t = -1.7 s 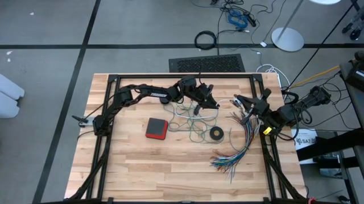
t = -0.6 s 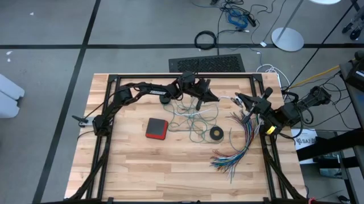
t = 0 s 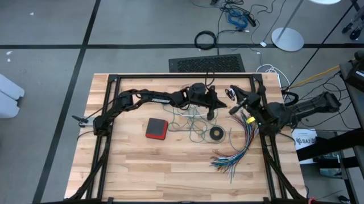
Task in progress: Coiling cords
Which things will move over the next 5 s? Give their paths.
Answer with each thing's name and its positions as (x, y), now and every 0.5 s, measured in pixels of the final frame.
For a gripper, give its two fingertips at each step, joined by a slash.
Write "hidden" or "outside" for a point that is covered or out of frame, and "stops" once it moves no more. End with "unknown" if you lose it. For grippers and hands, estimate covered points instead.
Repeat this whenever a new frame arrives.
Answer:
black spool: (230, 94) (226, 93) (224, 94) (225, 98) (226, 101) (227, 105) (226, 108) (226, 108) (226, 108) (225, 108) (223, 105)
white cord: (204, 108) (203, 108) (203, 108) (204, 109) (204, 111) (206, 115) (207, 117) stops
robot's left gripper: (226, 104)/(226, 104) (228, 104)/(228, 104) (227, 106)/(227, 106) (227, 106)/(227, 106) (226, 104)/(226, 104) (225, 103)/(225, 103) (221, 104)/(221, 104) (210, 105)/(210, 105) (218, 123)/(217, 125) (221, 118)/(219, 124) (220, 118)/(219, 124)
robot's right gripper: (234, 87)/(234, 87) (229, 84)/(229, 84) (225, 87)/(225, 87) (229, 92)/(229, 92) (228, 95)/(228, 95) (227, 98)/(227, 98) (226, 101)/(226, 101) (227, 101)/(227, 101) (226, 101)/(226, 101) (225, 101)/(225, 101) (224, 97)/(224, 97)

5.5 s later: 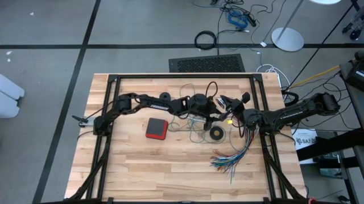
black spool: (221, 103) (221, 103) (221, 103) (221, 103) (221, 103) (221, 104) (222, 107) (221, 110) (220, 110) (222, 103) (222, 93)
white cord: (207, 116) (207, 116) (207, 116) (207, 116) (207, 116) (207, 115) (206, 111) (205, 105) (207, 101) stops
robot's left gripper: (223, 113)/(222, 119) (223, 117)/(223, 121) (223, 123)/(223, 124) (222, 119)/(221, 121) (222, 121)/(222, 123) (220, 118)/(220, 118) (217, 109)/(217, 110) (215, 102)/(215, 102) (210, 99)/(210, 99) (215, 104)/(215, 104) (220, 99)/(220, 101)
robot's right gripper: (222, 96)/(222, 96) (222, 95)/(222, 95) (222, 95)/(222, 95) (222, 96)/(222, 96) (222, 96)/(222, 96) (222, 98)/(222, 98) (222, 100)/(222, 100) (221, 103)/(221, 103) (219, 103)/(219, 103) (224, 96)/(224, 96) (226, 85)/(226, 85)

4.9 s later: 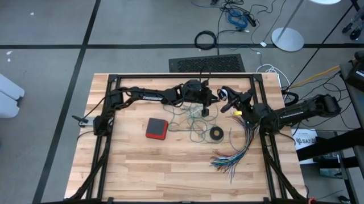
black spool: (222, 94) (223, 87) (226, 83) (230, 81) (232, 80) (229, 84) (224, 87) (222, 88) stops
white cord: (209, 101) (211, 100) (214, 97) (218, 95) (219, 95) (218, 96) (217, 97) stops
robot's left gripper: (220, 99)/(220, 100) (220, 100)/(220, 102) (220, 98)/(220, 100) (220, 98)/(220, 100) (220, 98)/(220, 100) (221, 102)/(221, 102) (224, 103)/(224, 103) (223, 107)/(223, 107) (227, 110)/(227, 110) stops
robot's right gripper: (226, 87)/(226, 87) (228, 80)/(228, 80) (232, 76)/(232, 76) (236, 74)/(236, 74) (239, 73)/(239, 73) (234, 76)/(234, 76) (228, 80)/(228, 80) (225, 81)/(225, 81) (225, 82)/(225, 82) stops

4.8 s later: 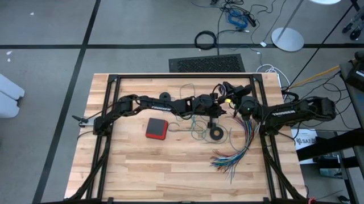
black spool: (222, 90) (222, 91) (225, 94) (223, 98) (221, 102) (219, 103) (220, 102) (223, 97) (229, 94) (236, 87) (237, 83)
white cord: (216, 99) (216, 99) (218, 100) (217, 100) (216, 100) (216, 98) (216, 97) (218, 95) (220, 92) (218, 86) (215, 82)
robot's left gripper: (226, 111)/(226, 111) (224, 110)/(224, 110) (223, 107)/(223, 107) (222, 103)/(222, 103) (220, 99)/(220, 99) (216, 95)/(216, 95) (217, 95)/(217, 95) (218, 95)/(218, 95) (218, 94)/(218, 95) (216, 93)/(216, 94) (212, 91)/(213, 94)
robot's right gripper: (225, 83)/(225, 83) (225, 84)/(225, 84) (228, 87)/(228, 87) (225, 91)/(225, 91) (223, 95)/(223, 95) (220, 98)/(220, 98) (221, 93)/(221, 93) (226, 88)/(226, 88) (230, 85)/(230, 85) (231, 83)/(231, 83) (231, 87)/(235, 86)

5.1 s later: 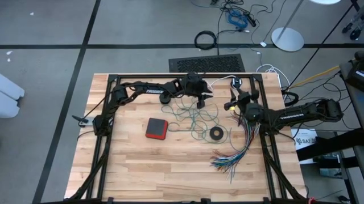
robot's left gripper: (212, 92)/(212, 96) (209, 99)/(209, 103) (208, 118)/(207, 122) (212, 115)/(212, 119) (212, 115)/(212, 119) (209, 117)/(209, 121) stops
robot's right gripper: (231, 89)/(235, 87) (219, 100)/(222, 96) (218, 106)/(221, 103) (218, 111)/(221, 108) (219, 100)/(222, 97) (222, 87)/(226, 85) (223, 74)/(227, 71) (231, 78)/(235, 75) (228, 81)/(231, 79) (232, 83)/(236, 80) (232, 85)/(237, 82)

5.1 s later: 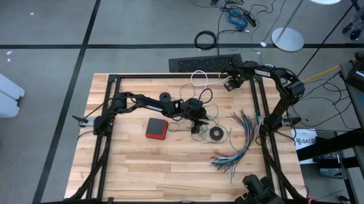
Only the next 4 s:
black spool: (237, 83) (235, 83) (234, 83) (227, 84) (224, 88) (221, 89) (215, 83) stops
robot's left gripper: (209, 119)/(208, 123) (209, 119)/(208, 123) (208, 118)/(208, 122) (209, 118)/(208, 122) (210, 108)/(210, 112) (212, 89)/(213, 94) stops
robot's right gripper: (232, 86)/(237, 83) (232, 82)/(232, 82) (231, 84)/(231, 84) (228, 82)/(228, 82) (228, 85)/(228, 85) (226, 86)/(226, 86) (221, 79)/(221, 79) stops

